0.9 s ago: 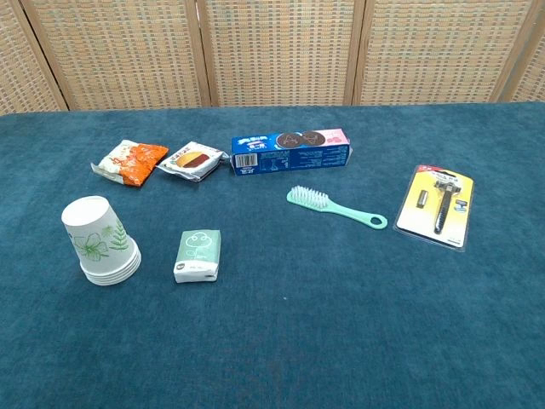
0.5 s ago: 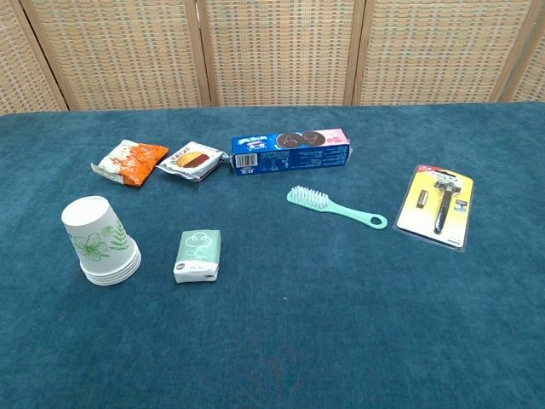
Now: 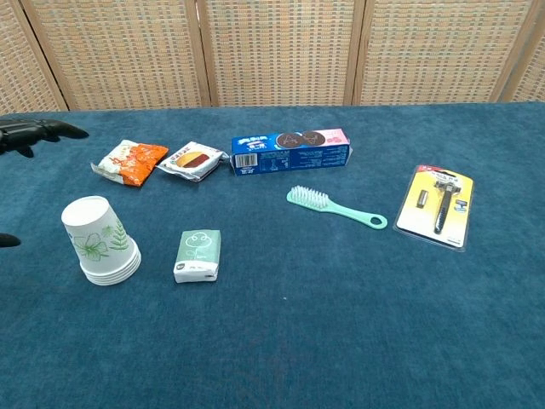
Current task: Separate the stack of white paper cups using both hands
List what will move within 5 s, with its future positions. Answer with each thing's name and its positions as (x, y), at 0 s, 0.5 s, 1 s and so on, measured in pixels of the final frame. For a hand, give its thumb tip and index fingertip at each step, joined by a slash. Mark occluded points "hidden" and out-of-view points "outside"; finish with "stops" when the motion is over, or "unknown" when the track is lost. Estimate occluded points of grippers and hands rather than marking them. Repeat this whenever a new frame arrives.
white paper cup with green flowers: (99, 236) (99, 236) (101, 231) (123, 191) (211, 135) (312, 109) (368, 114) (374, 117) (369, 114) stops
stack of white paper cups with blue flowers: (102, 244) (102, 244) (106, 238) (132, 199) (224, 139) (324, 111) (379, 116) (385, 119) (380, 116) (379, 112) (380, 110)
left robot hand: (20, 241)/(88, 135) (57, 248)/(106, 182) (78, 244)/(109, 196) (103, 203)/(118, 155) (193, 139)/(197, 107) (294, 106)/(292, 83) (350, 110)/(346, 92) (355, 110)/(353, 95) (349, 106)/(347, 93) (347, 108)/(345, 95) (350, 114)/(346, 102)
right robot hand: outside outside outside outside outside (543, 81)/(501, 22) (455, 103)/(416, 41) (427, 108)/(391, 53) (432, 118)/(396, 69) (425, 120)/(384, 71) (411, 112)/(368, 65)

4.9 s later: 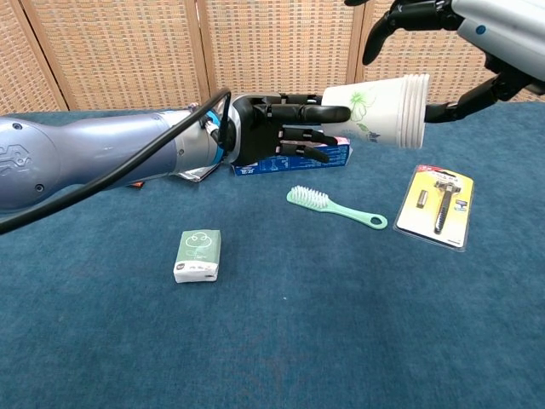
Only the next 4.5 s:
white paper cup with green flowers: (367, 112) (368, 110) (370, 111) (365, 111) (313, 101) (212, 120) (152, 154) (123, 187) (127, 190) (127, 190)
stack of white paper cups with blue flowers: (379, 111) (382, 107) (385, 107) (394, 104) (429, 106) (486, 129) (510, 171) (510, 211) (526, 254) (526, 254)
left robot hand: (350, 113)/(346, 101) (351, 118)/(346, 105) (352, 123)/(348, 109) (348, 124)/(343, 110) (290, 114)/(286, 100) (189, 126)/(194, 98) (132, 156)/(148, 125) (104, 189)/(129, 158) (83, 155)/(126, 71) outside
right robot hand: (410, 113)/(365, 63) (411, 105)/(381, 75) (413, 103)/(395, 86) (419, 99)/(406, 86) (461, 92)/(450, 79) (513, 114)/(502, 110) (529, 156)/(516, 157) (529, 195)/(496, 192) (521, 164)/(414, 115) outside

